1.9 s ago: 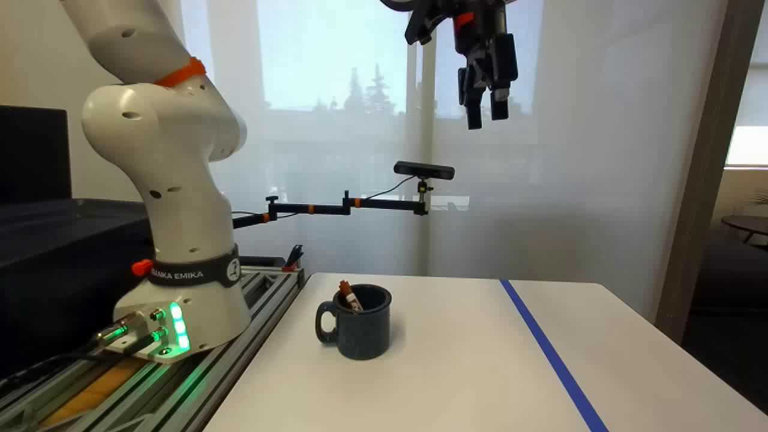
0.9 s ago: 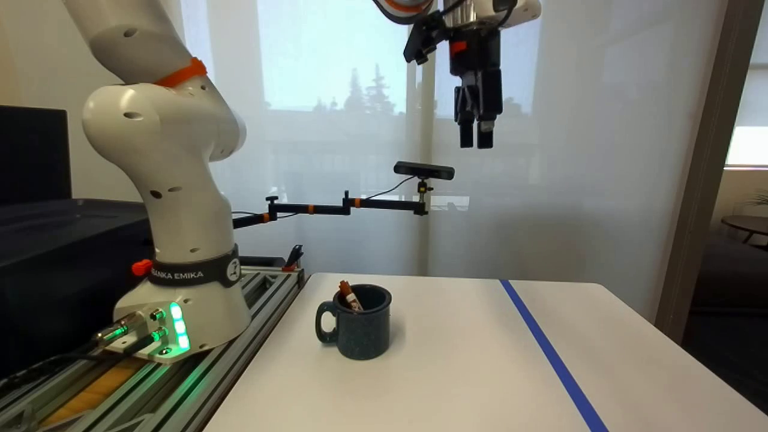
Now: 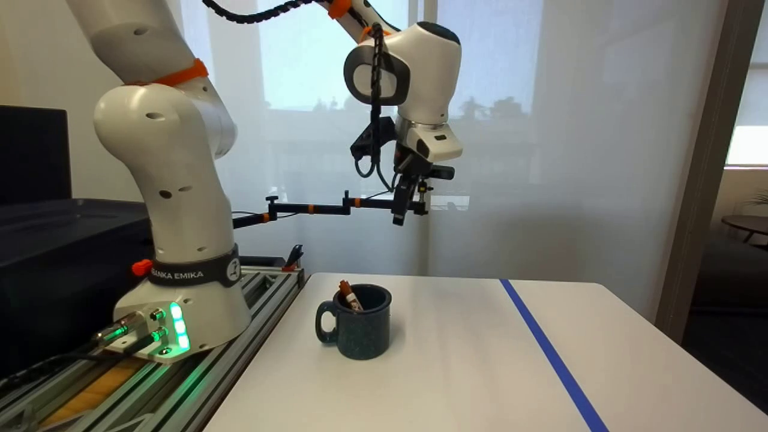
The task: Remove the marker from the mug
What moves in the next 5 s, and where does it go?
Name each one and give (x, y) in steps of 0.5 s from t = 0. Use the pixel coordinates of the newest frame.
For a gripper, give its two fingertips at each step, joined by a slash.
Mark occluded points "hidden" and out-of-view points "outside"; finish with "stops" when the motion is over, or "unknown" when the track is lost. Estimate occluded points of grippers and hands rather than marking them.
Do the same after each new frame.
gripper: (397, 224)/(406, 201) (381, 215)/(397, 194) (358, 207)/(380, 189) (351, 211)/(377, 193) (351, 210)/(377, 193) (350, 218)/(378, 202) (352, 248)/(386, 232) (349, 279)/(384, 263) (342, 287)/(377, 272) (339, 290)/(374, 276) (343, 294)/(374, 281)

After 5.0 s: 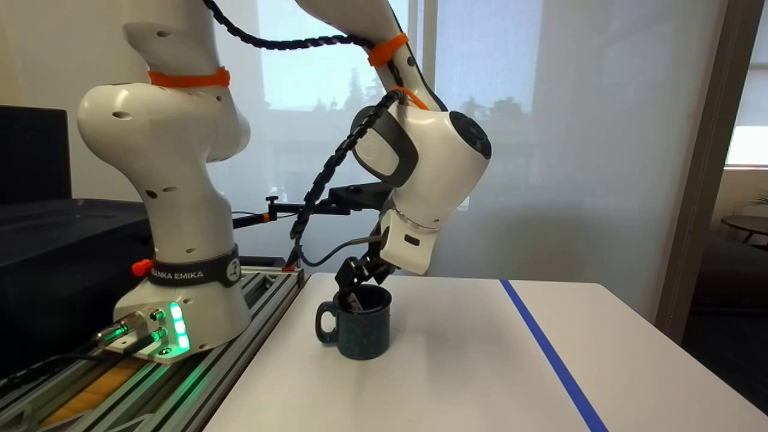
orange-capped marker: (359, 313) (358, 314) (357, 315) (358, 312) (361, 307) (347, 329) stops
dark teal mug: (358, 322) (354, 324) (351, 327) (347, 331) stops
gripper: (343, 294)/(374, 281) (342, 296)/(369, 285) (339, 299)/(368, 288) (342, 300)/(358, 293) (343, 291)/(351, 288) (343, 273)/(347, 272) (336, 266)/(348, 263) (311, 277)/(353, 271) (304, 283)/(355, 280) (308, 304)/(361, 299) (311, 315)/(360, 310)

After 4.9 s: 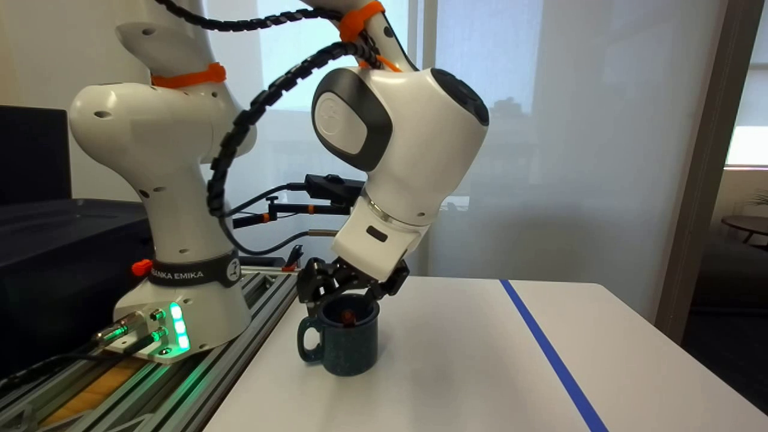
orange-capped marker: (349, 331) (349, 331) (348, 332) (345, 333) (341, 332) (340, 319) (342, 298) (343, 281) (343, 279) (349, 286) (366, 310)
gripper: (311, 313)/(360, 308) (314, 318)/(357, 312) (320, 319)/(351, 314) (326, 319)/(346, 315) (334, 316)/(344, 314) (340, 312)/(346, 310) (349, 295)/(355, 293) (347, 258)/(352, 257) (332, 251)/(340, 249) (336, 270)/(344, 268) (353, 299)/(361, 297)

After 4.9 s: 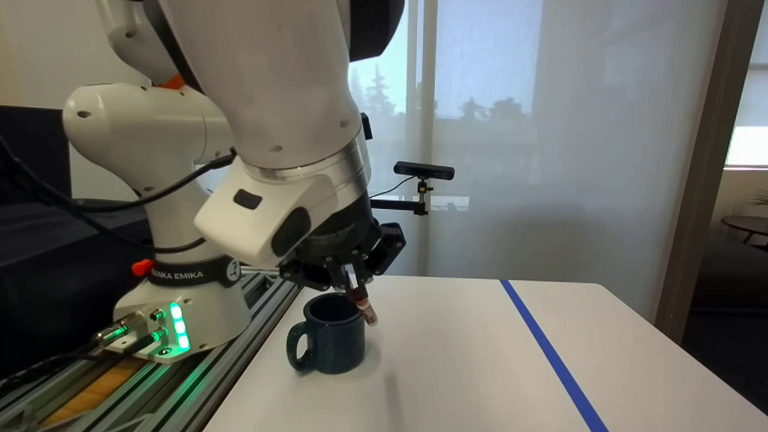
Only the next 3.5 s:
orange-capped marker: (364, 307) (381, 330) hidden hidden hidden (410, 407) stops
gripper: (351, 296)/(359, 294) (372, 321)/(380, 318) (388, 359)/(396, 356) (408, 389)/(415, 386) (416, 408)/(424, 405) (410, 426)/(430, 419) (391, 414)/(451, 392) (378, 388)/(444, 352)

